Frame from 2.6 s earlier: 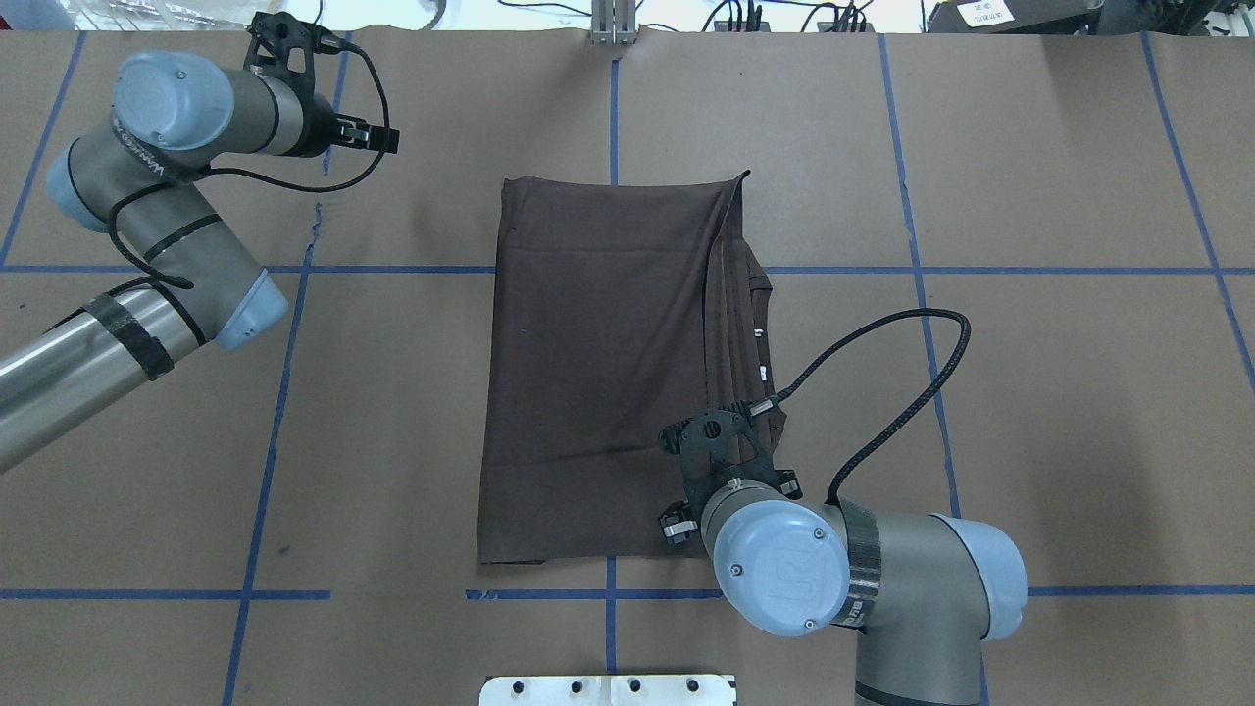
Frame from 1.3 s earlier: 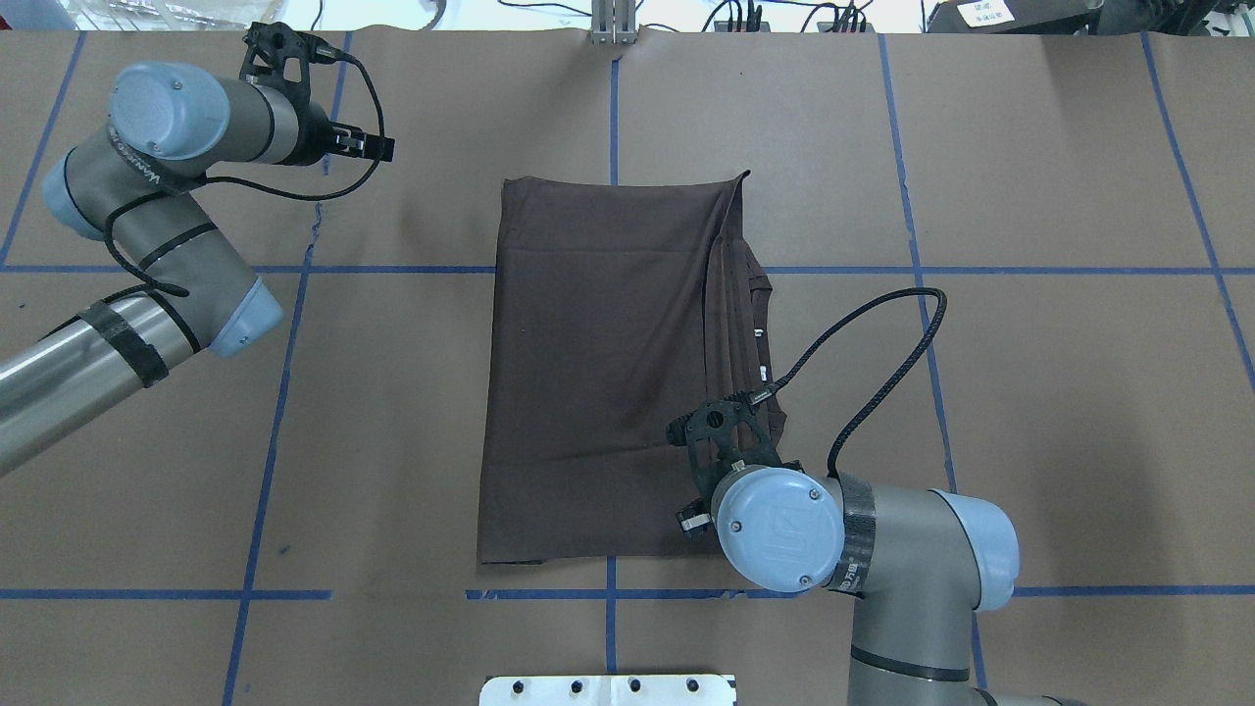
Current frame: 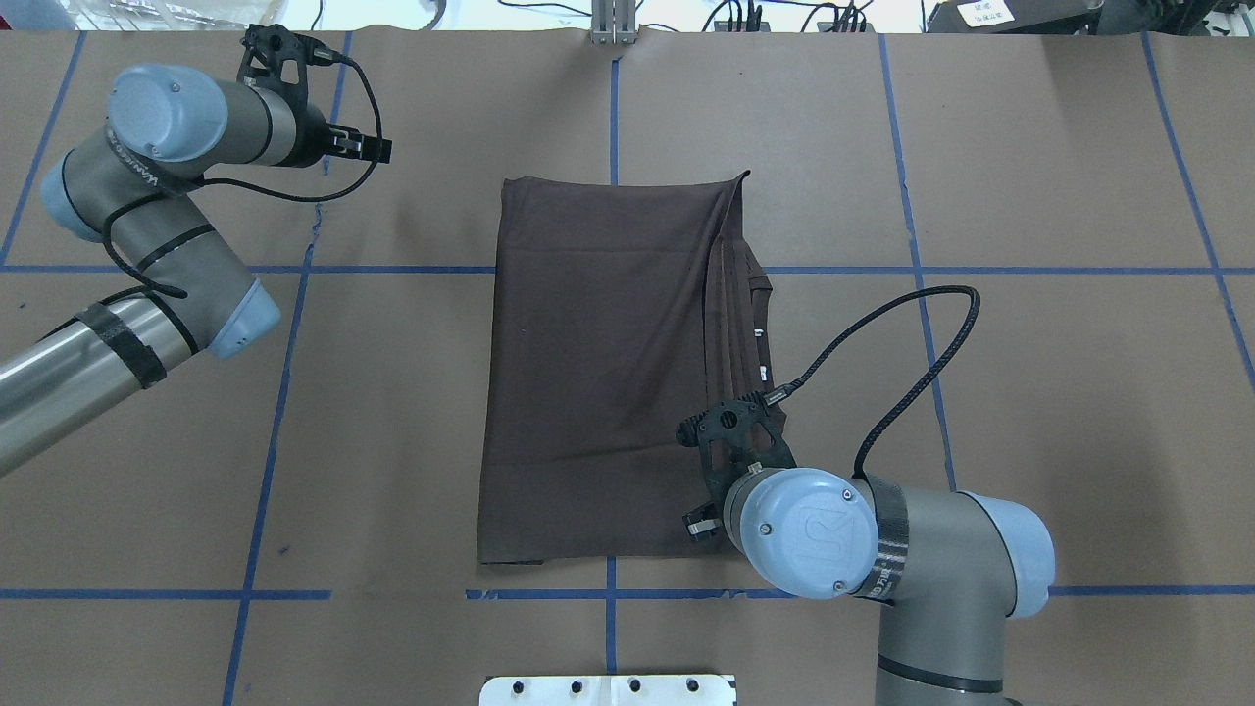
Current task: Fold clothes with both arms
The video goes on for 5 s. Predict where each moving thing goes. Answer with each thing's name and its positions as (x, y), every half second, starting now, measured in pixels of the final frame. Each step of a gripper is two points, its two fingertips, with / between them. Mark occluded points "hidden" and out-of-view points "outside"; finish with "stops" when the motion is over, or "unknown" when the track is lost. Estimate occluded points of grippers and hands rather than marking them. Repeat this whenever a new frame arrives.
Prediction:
robot's left gripper: (324, 133)/(386, 149) (320, 137)/(383, 153) (317, 138)/(380, 154) (317, 139)/(379, 155) (318, 140)/(381, 156) (322, 144)/(384, 160) (351, 150)/(413, 164) (393, 280)/(455, 277) (431, 450)/(481, 432) (465, 510)/(500, 492) (483, 516)/(517, 498)
robot's right gripper: (733, 500)/(734, 500) (698, 513)/(741, 495) (711, 518)/(733, 509) (730, 513)/(730, 513) (768, 509)/(768, 509) (784, 528)/(785, 528) (745, 497)/(814, 490) (749, 469)/(824, 469) (749, 457)/(824, 460) stops

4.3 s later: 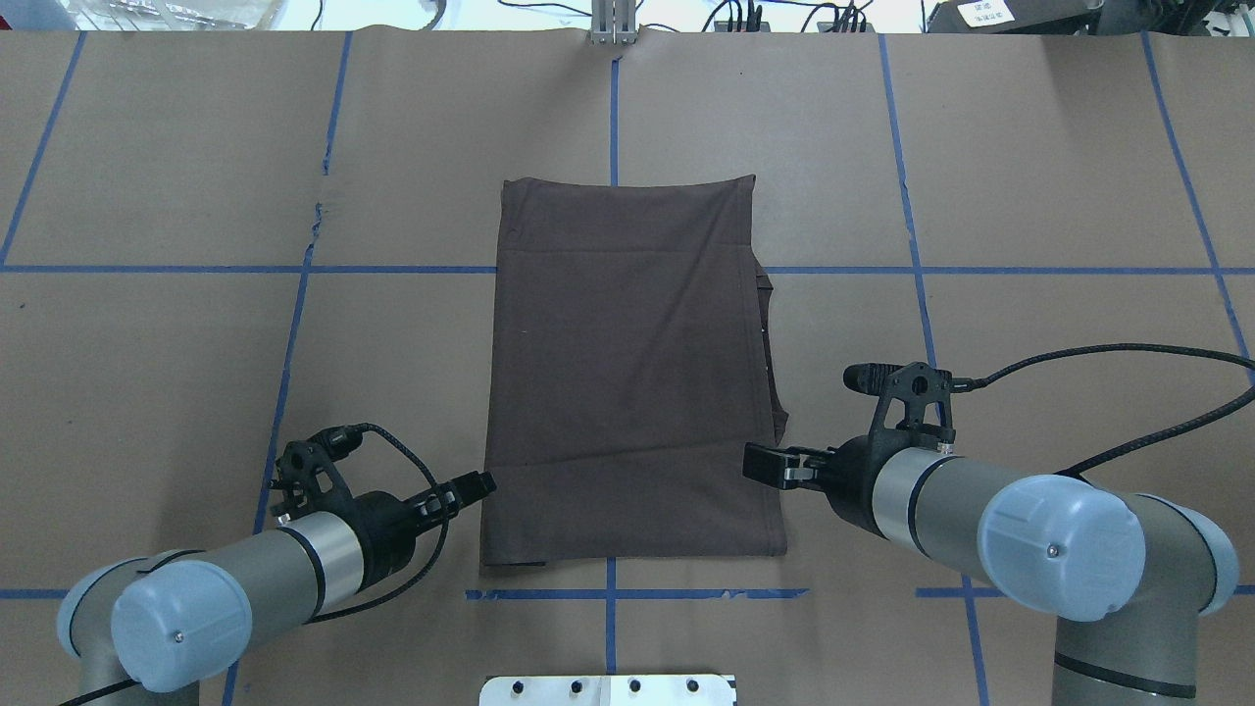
robot's left gripper: (456, 495)/(492, 477) (478, 514)/(512, 495) (482, 523)/(516, 505) (490, 538)/(525, 520) (503, 556)/(538, 539) (510, 553)/(533, 542) (505, 553)/(529, 541) (517, 547)/(519, 546) stops
robot's right gripper: (749, 453)/(824, 456) (750, 450)/(825, 454) (750, 448)/(825, 453) (750, 448)/(825, 452) (751, 448)/(826, 452) (751, 448)/(826, 452) (752, 448)/(827, 452) (751, 444)/(821, 459) (734, 468)/(787, 502) (710, 501)/(757, 529) (717, 509)/(763, 537)

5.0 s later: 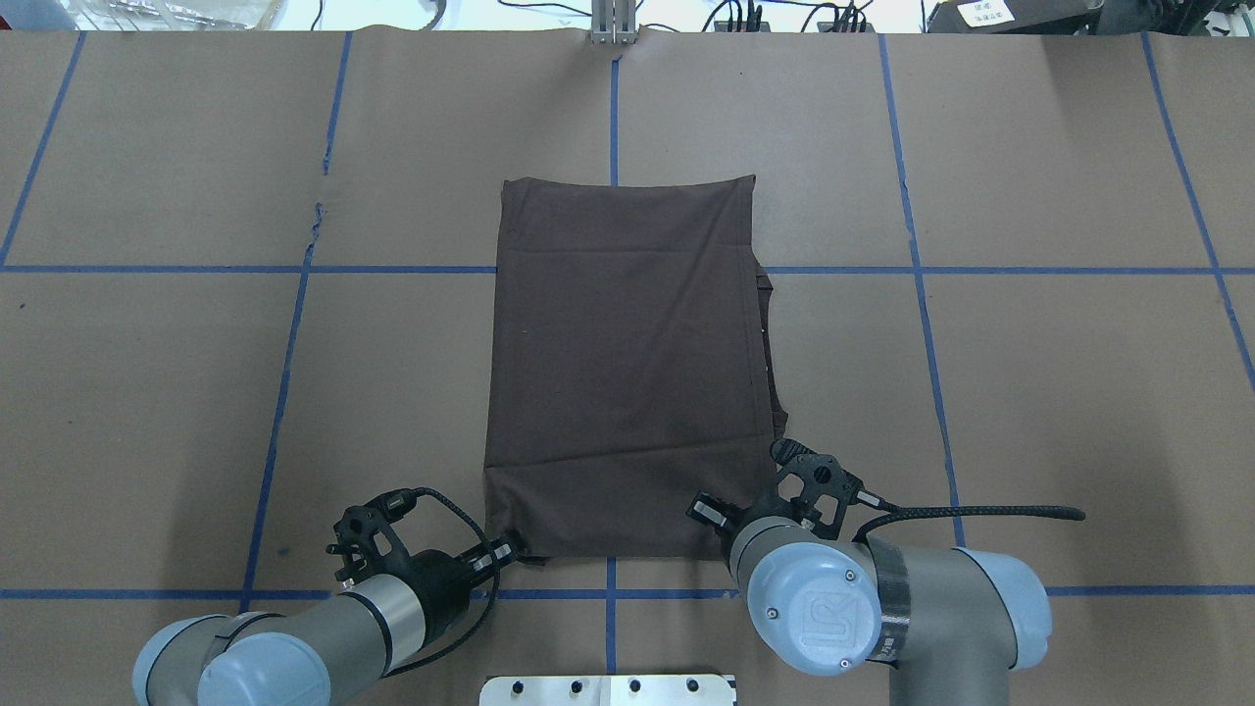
dark brown shirt: (630, 371) (630, 371) (630, 371) (630, 371) (630, 371) (630, 371) (631, 390) (637, 440) (642, 437) (642, 411) (641, 400)
robot's left gripper: (519, 538)/(521, 537) (520, 538)/(521, 537) (521, 538)/(523, 537) (520, 538)/(522, 538) (520, 539)/(522, 538) (521, 539)/(523, 538) (527, 538)/(529, 537) (514, 565)/(516, 564) (524, 516)/(527, 515) (527, 392)/(530, 391) (529, 341)/(531, 340)
robot's right gripper: (716, 509)/(762, 536) (720, 512)/(766, 539) (718, 516)/(764, 543) (705, 516)/(744, 540) (704, 515)/(729, 532) (710, 509)/(713, 512) (692, 505)/(696, 508) (703, 557)/(708, 560) (716, 534)/(720, 537) (725, 465)/(729, 469) (715, 397)/(718, 400)

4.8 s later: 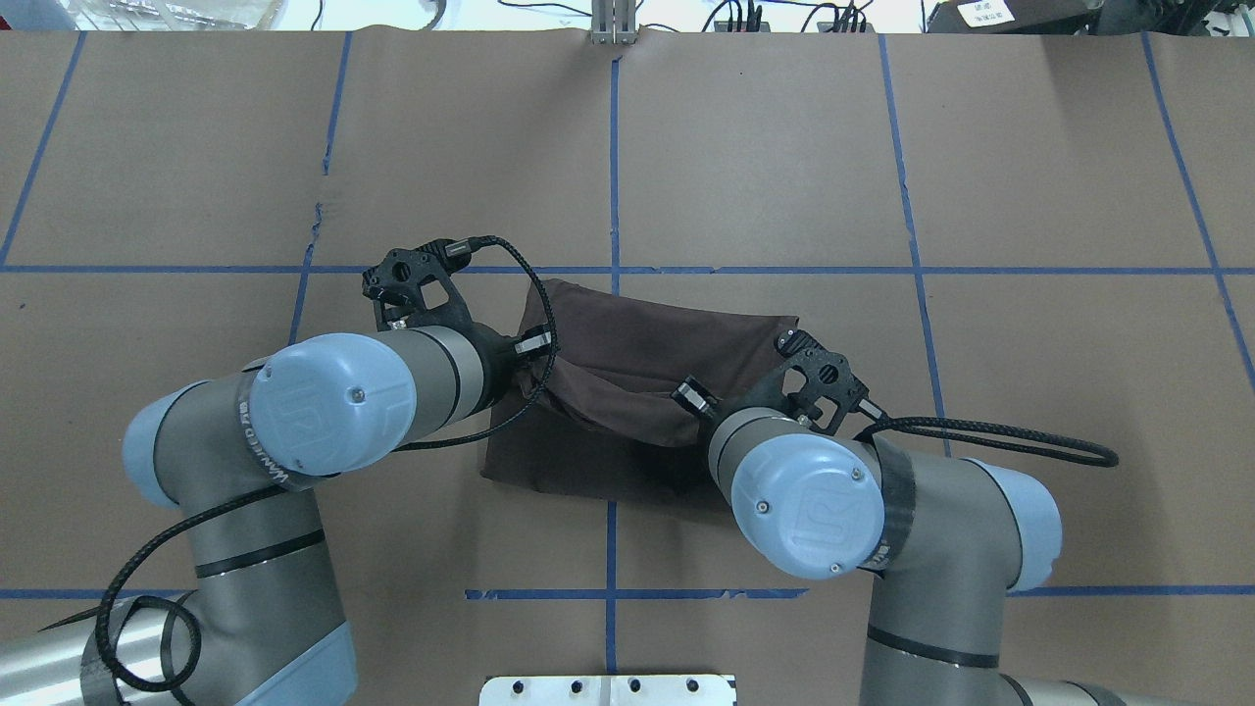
robot's left gripper: (526, 351)/(529, 350) (531, 325)/(533, 324) (531, 322)/(534, 321) (523, 311)/(557, 304) (477, 301)/(547, 292) (475, 304)/(544, 295) (473, 308)/(542, 300) (492, 316)/(559, 309) (499, 318)/(565, 313) (479, 278)/(544, 276) (441, 239)/(508, 241)
robot's right gripper: (713, 416)/(716, 419) (716, 379)/(719, 382) (713, 379)/(717, 382) (687, 369)/(723, 390) (635, 371)/(708, 393) (677, 345)/(748, 352) (753, 280)/(822, 278) (778, 224)/(851, 224) stops

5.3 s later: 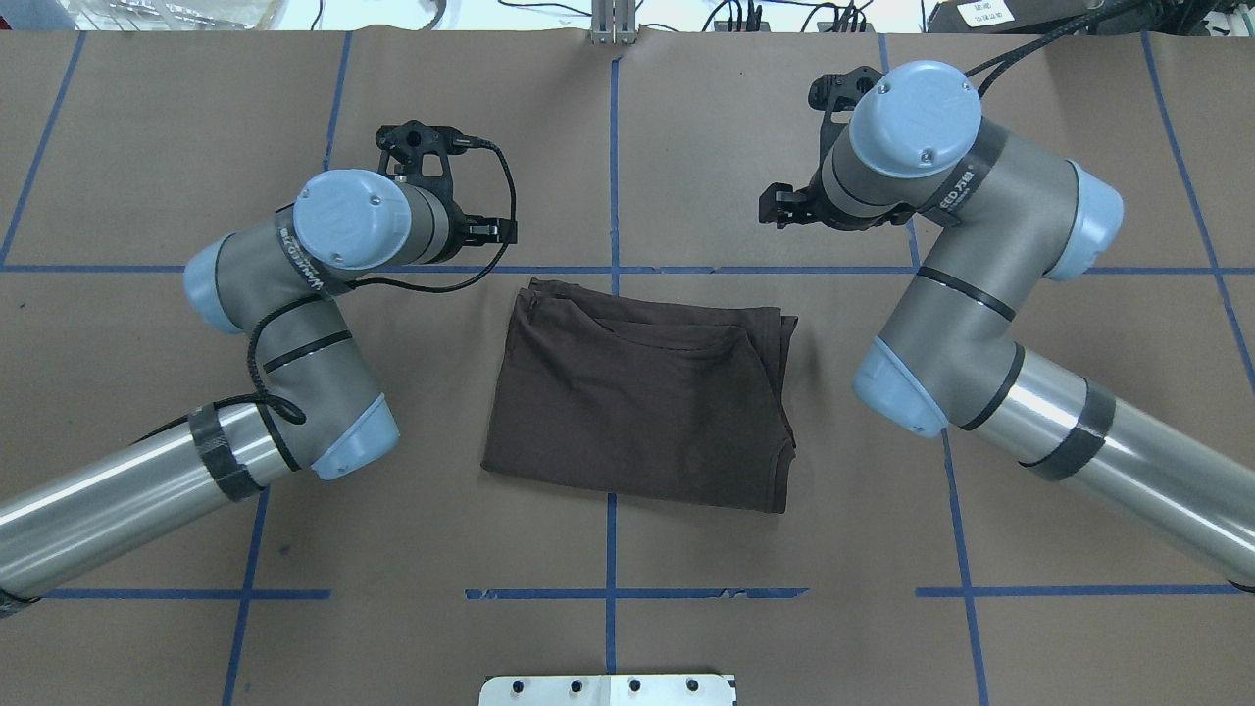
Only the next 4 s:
robot's left gripper: (431, 228)/(499, 232) (251, 195)/(327, 219) outside outside outside outside outside outside outside
robot's right gripper: (785, 222)/(861, 223) (949, 230)/(1030, 222) (1217, 273)/outside outside outside outside outside outside outside

